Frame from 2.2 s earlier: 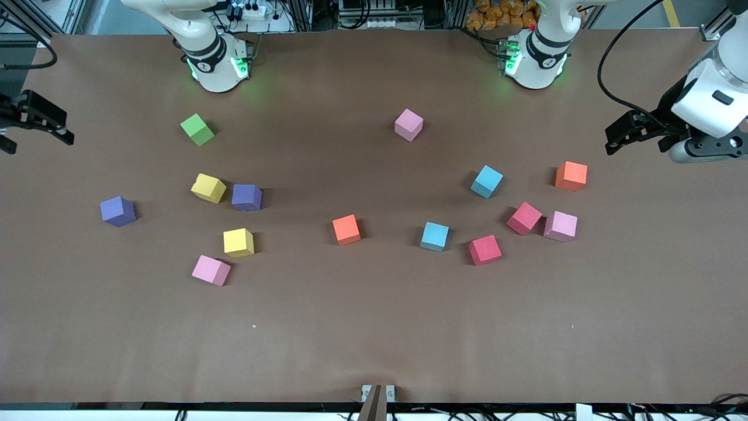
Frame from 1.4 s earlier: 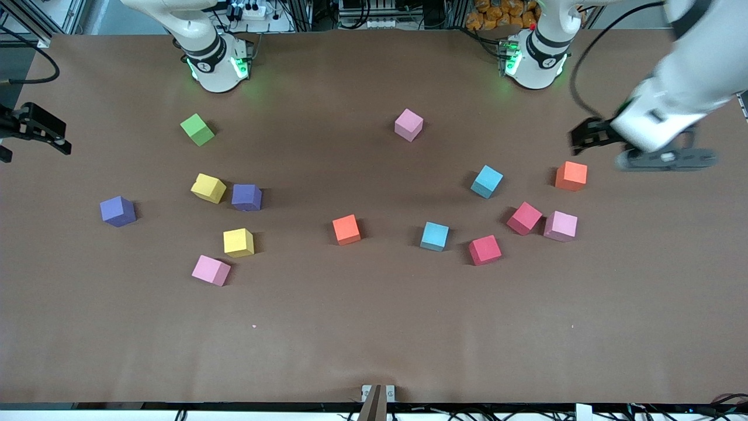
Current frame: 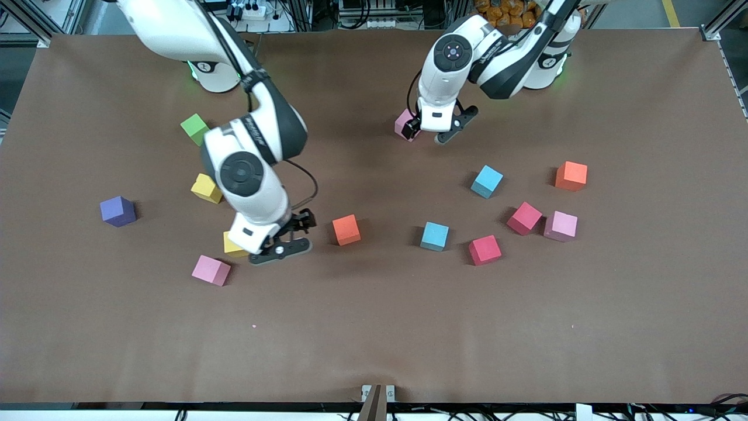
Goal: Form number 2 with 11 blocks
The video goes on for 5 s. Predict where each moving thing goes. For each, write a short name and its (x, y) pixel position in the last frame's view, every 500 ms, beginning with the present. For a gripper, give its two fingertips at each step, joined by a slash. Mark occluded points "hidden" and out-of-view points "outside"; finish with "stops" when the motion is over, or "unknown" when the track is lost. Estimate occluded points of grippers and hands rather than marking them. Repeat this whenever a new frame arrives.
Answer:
orange cube: (346, 229) (346, 229) (346, 229) (346, 229) (341, 227) (322, 218) (304, 210) (295, 186) (293, 171) stops
pink cube: (409, 125) (409, 125) (409, 125) (409, 125) (408, 127) (405, 129) (401, 132) (383, 130) (378, 132) stops
robot's left gripper: (411, 136)/(433, 116) (406, 130)/(428, 111) (397, 121)/(418, 102) (401, 129)/(421, 111) (399, 131)/(418, 113) (400, 130)/(414, 117) (397, 133)/(406, 121) (378, 132)/(383, 118) (375, 137)/(377, 122) stops
robot's right gripper: (269, 240)/(304, 231) (307, 232)/(339, 226) (328, 227)/(359, 222) (330, 233)/(360, 226) (332, 233)/(358, 227) (324, 230)/(344, 226) (292, 216)/(310, 208) (285, 193)/(302, 182) (280, 174)/(295, 160) stops

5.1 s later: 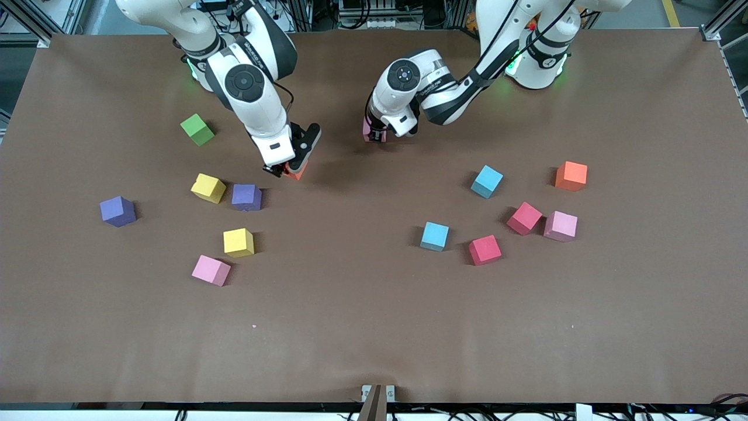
orange cube: (294, 167) (297, 166) (301, 163) (326, 143) (348, 129) (354, 131) (360, 132) stops
robot's left gripper: (371, 136)/(372, 121) (372, 144)/(375, 119) (379, 153)/(383, 124) (406, 173)/(414, 142) (443, 193)/(461, 167) (464, 195)/(482, 170) (516, 199)/(536, 172) (571, 206)/(587, 176) (578, 230)/(588, 198) (572, 240)/(578, 208) (569, 243)/(575, 212)
robot's right gripper: (285, 172)/(295, 155) (289, 169)/(298, 152) (292, 168)/(300, 151) (320, 150)/(325, 133) (342, 134)/(348, 119) (350, 138)/(356, 123) (354, 138)/(360, 124) (357, 139)/(362, 124) (357, 141)/(365, 118) (348, 132)/(359, 108) (292, 173)/(317, 152)

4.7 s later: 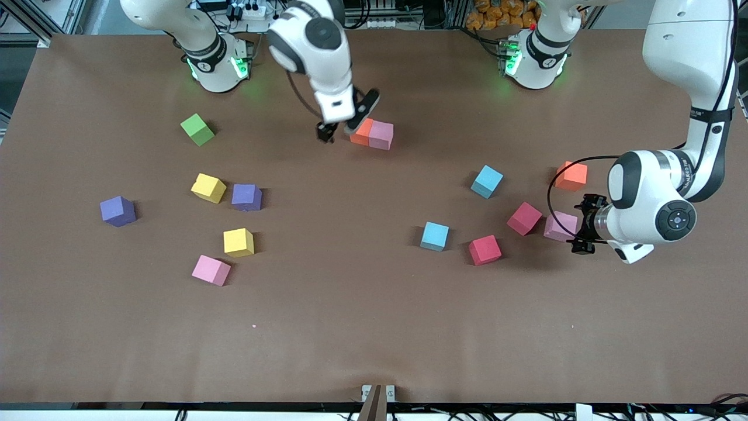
pink cube: (561, 226) (561, 226) (561, 226) (561, 226) (560, 226) (563, 225) (548, 211) (493, 183) (465, 165) (443, 156) (430, 151)
robot's left gripper: (571, 241)/(577, 209) (566, 245)/(572, 214) (561, 243)/(568, 212) (558, 240)/(564, 210) (556, 236)/(560, 215) (561, 235)/(566, 216) (549, 224)/(554, 205) (490, 194)/(496, 175) (459, 171)/(465, 152) (440, 163)/(444, 146) (429, 158)/(431, 141)
robot's right gripper: (332, 139)/(349, 116) (262, 193)/(291, 176) (254, 200)/(284, 190) (255, 201)/(285, 193) (255, 203)/(286, 195) (257, 204)/(287, 195) (257, 204)/(287, 195) (259, 204)/(289, 195) (259, 206)/(290, 196) (266, 201)/(296, 193) (253, 199)/(283, 195)

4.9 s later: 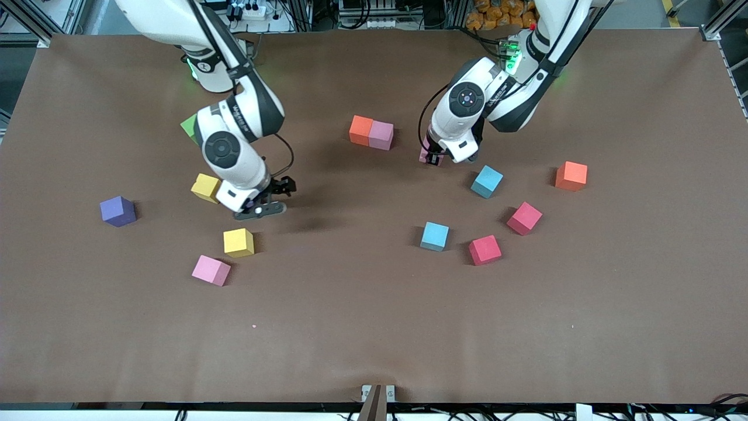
pink cube: (431, 152) (424, 146) (418, 142) (416, 142) (414, 144) (410, 143) (407, 142) (405, 140) stops
purple cube: hidden (247, 198) (247, 198) (247, 198) (247, 198) (247, 199) (251, 198) (265, 194) (275, 191) (283, 189) (288, 187)
robot's left gripper: (429, 159)/(432, 142) (421, 152)/(423, 136) (415, 147)/(415, 131) (415, 147)/(415, 132) (413, 149)/(414, 134) (407, 149)/(407, 133) (405, 148)/(404, 132) (402, 145)/(402, 130) stops
robot's right gripper: (258, 199)/(288, 193) (244, 197)/(274, 195) (222, 201)/(253, 198) (223, 198)/(253, 195) (226, 199)/(256, 196) (230, 199)/(258, 198) (240, 199)/(258, 197) (253, 194)/(273, 192) (271, 188)/(291, 187) (275, 186)/(295, 185) (277, 185)/(297, 184)

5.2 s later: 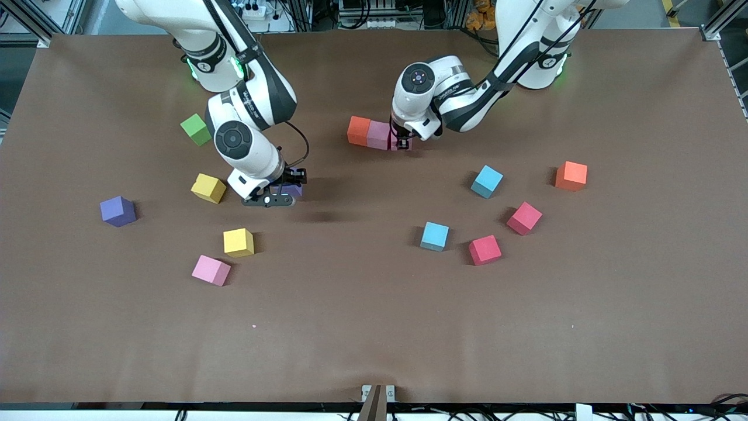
purple cube: (290, 186) (290, 186) (290, 186) (298, 184) (314, 179) (333, 175) (366, 172) (387, 166) (391, 160) (393, 156) (394, 154)
robot's left gripper: (399, 145)/(398, 130) (395, 144)/(395, 128) (392, 149)/(393, 124) (392, 151)/(393, 124) (384, 144)/(387, 117) (408, 179)/(420, 154) (454, 207)/(477, 187) (482, 220)/(511, 206) (472, 235)/(502, 225) (472, 253)/(502, 244) (473, 254)/(503, 245)
robot's right gripper: (279, 184)/(298, 183) (279, 184)/(299, 183) (279, 184)/(299, 184) (279, 184)/(299, 184) (295, 177)/(315, 178) (320, 171)/(339, 173) (359, 169)/(378, 171) (376, 164)/(394, 165) (381, 160)/(399, 162) (385, 156)/(403, 158) (387, 154)/(404, 155)

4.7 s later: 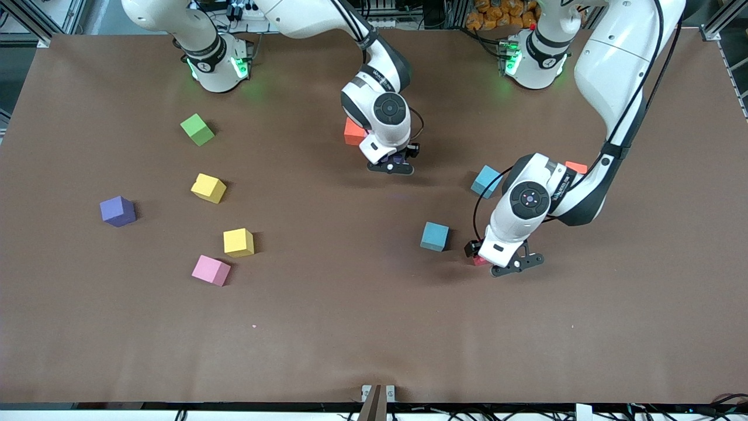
red cube: (485, 250) (486, 251) (487, 253) (490, 253) hidden hidden (419, 186) (405, 180) (397, 176) stops
robot's left gripper: (475, 255)/(505, 246) (472, 252)/(501, 244) (477, 253)/(496, 249) (480, 251)/(501, 247) (461, 224)/(481, 219) (419, 195)/(440, 192) (401, 185)/(420, 183) (391, 180)/(410, 180) (385, 176)/(403, 177) stops
robot's right gripper: (386, 155)/(404, 157) (385, 153)/(403, 155) (383, 153)/(404, 155) (382, 156)/(411, 159) (336, 184)/(367, 193) (262, 225)/(295, 226) (223, 248)/(256, 240) (206, 258)/(238, 248) (214, 252)/(245, 243) (214, 250)/(245, 241) (219, 244)/(248, 235)

